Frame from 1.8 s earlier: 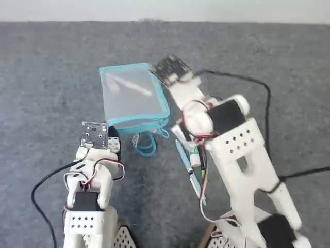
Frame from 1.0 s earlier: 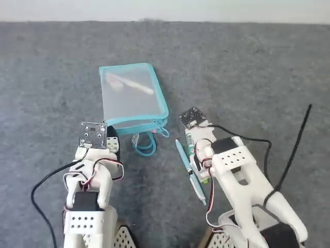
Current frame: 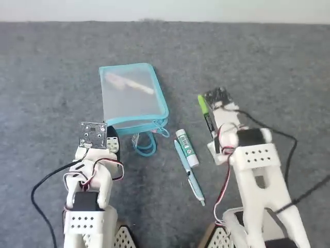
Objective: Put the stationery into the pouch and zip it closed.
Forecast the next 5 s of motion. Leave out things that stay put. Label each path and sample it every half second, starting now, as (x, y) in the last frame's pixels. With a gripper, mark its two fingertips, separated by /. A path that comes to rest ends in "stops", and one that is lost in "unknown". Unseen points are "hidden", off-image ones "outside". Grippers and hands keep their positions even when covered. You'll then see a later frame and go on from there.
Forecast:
green and black marker: (210, 121) (171, 134) (156, 123) (141, 112) (125, 101) (123, 96) stops
white and green glue stick: (187, 148) (187, 148) (187, 148) (187, 148) (187, 148) (187, 148) (187, 148) (187, 148) (191, 146) (199, 144) (190, 136)
pale pink pen: (130, 84) (130, 84) (128, 83) (126, 83) (124, 82) stops
right gripper: (215, 138)/(220, 136) (182, 148)/(187, 144) (167, 136)/(172, 131) (152, 123)/(157, 118) (137, 110)/(143, 105) (150, 116)/(162, 107) (181, 147)/(196, 139) (182, 148)/(194, 142) (186, 148)/(196, 143) (195, 146)/(204, 142) (187, 142)/(196, 136)

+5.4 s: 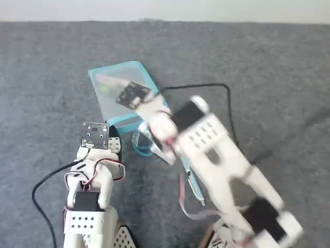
green and black marker: (123, 96) (123, 95) (118, 91) (119, 90) (122, 91) stops
white and green glue stick: (154, 134) (133, 113) (114, 99) (103, 96) stops
pale pink pen: (122, 83) (122, 82) (116, 81) stops
right gripper: (153, 142)/(161, 134) (134, 121)/(142, 114) (122, 107)/(132, 99) (131, 105)/(143, 96) (149, 127)/(162, 118) (163, 155)/(175, 145) stops

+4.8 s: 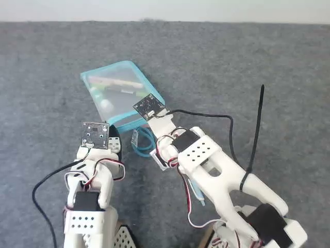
light blue pen: (190, 173) (190, 173) (190, 173) hidden hidden (197, 159) (200, 143) (200, 143) (204, 144) (175, 152) (150, 130)
right gripper: (163, 156)/(175, 146) (164, 156)/(177, 146) (192, 154)/(206, 146) (184, 180)/(196, 171) (189, 177)/(196, 172) (196, 163)/(201, 159) (200, 148)/(204, 145) (201, 148)/(206, 145) (207, 150)/(211, 147) (187, 162)/(191, 158) (158, 139)/(163, 135)

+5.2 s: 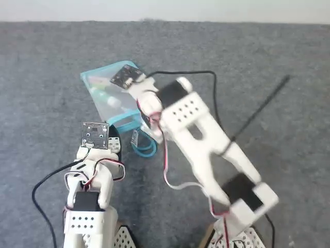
light blue pen: (139, 118) (129, 109) (130, 109) (133, 111) (129, 108) stops
right gripper: (147, 127)/(151, 123) (137, 116)/(143, 110) (140, 104)/(149, 97) (148, 115)/(157, 109) (147, 120)/(151, 116) (145, 114)/(149, 111) (147, 118)/(151, 115) (149, 121)/(152, 118) (149, 119)/(153, 115) stops

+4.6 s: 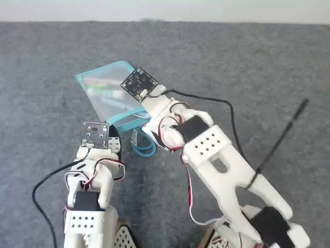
mesh pouch with blue trim: (120, 96) (120, 96) (118, 95) (118, 95) (118, 102) (117, 105) (116, 103) (116, 103) (118, 103) (125, 102) (130, 93)
green and black marker: (118, 90) (118, 90) (116, 90) (116, 90) (117, 97) (116, 101) (115, 100) (115, 100) (117, 99) (124, 97) (129, 90)
white and green glue stick: (105, 93) (105, 93) (104, 93) (104, 93) (103, 98) (102, 101) (101, 100) (102, 100) (103, 100) (112, 98) (119, 91)
light blue pen: (126, 108) (126, 108) (124, 108) (125, 108) (123, 114) (120, 115) (118, 112) (118, 113) (119, 112) (127, 109) (131, 101)
pale pink pen: (112, 83) (112, 83) (110, 83) (111, 83) (112, 90) (112, 94) (111, 93) (111, 93) (113, 93) (122, 91) (128, 84)
left gripper: (108, 124)/(112, 124) (108, 124)/(112, 124) (108, 124)/(112, 124) (108, 124)/(112, 124) (99, 126)/(103, 126) (91, 125)/(95, 125) (89, 123)/(93, 122) (90, 124)/(94, 123) (90, 124)/(95, 123) (89, 123)/(102, 121) (81, 121)/(105, 118)
right gripper: (148, 118)/(152, 115) (151, 117)/(155, 113) (144, 116)/(148, 112) (152, 113)/(155, 109) (160, 117)/(164, 112) (156, 130)/(166, 118) (153, 129)/(169, 108) (145, 122)/(156, 100) (141, 119)/(146, 102) (151, 112)/(154, 108) (150, 103)/(153, 99)

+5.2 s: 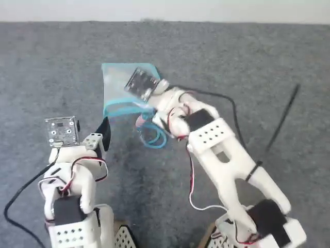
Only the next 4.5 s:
mesh pouch with blue trim: (133, 90) (138, 86) (140, 88) (140, 88) (140, 89) (141, 90) (139, 94) (140, 97) (141, 101) (141, 102)
green and black marker: (131, 87) (136, 85) (139, 86) (139, 86) (139, 86) (139, 86) (138, 89) (140, 93) (143, 96) (144, 97)
white and green glue stick: (121, 88) (126, 84) (129, 85) (130, 85) (130, 85) (130, 86) (129, 88) (131, 91) (134, 94) (134, 94)
light blue pen: (132, 98) (138, 95) (139, 99) (139, 101) (140, 102) (140, 104) (138, 108) (138, 110) stops
pale pink pen: (131, 81) (137, 77) (140, 77) (141, 77) (141, 77) (141, 77) (141, 80) (143, 84) (147, 89) (147, 90)
left gripper: (78, 120)/(107, 116) (78, 120)/(107, 116) (78, 120)/(107, 117) (79, 120)/(108, 117) (79, 121)/(108, 118) (81, 121)/(110, 118) (97, 120)/(127, 121) (107, 120)/(135, 123) (115, 121)/(142, 126) (118, 119)/(145, 126)
right gripper: (150, 99)/(153, 96) (155, 97)/(158, 94) (156, 103)/(159, 99) (156, 105)/(159, 102) (156, 107)/(159, 104) (156, 110)/(159, 107) (153, 115)/(156, 112) (153, 118)/(156, 115) (154, 120)/(157, 117) (153, 123)/(156, 120)

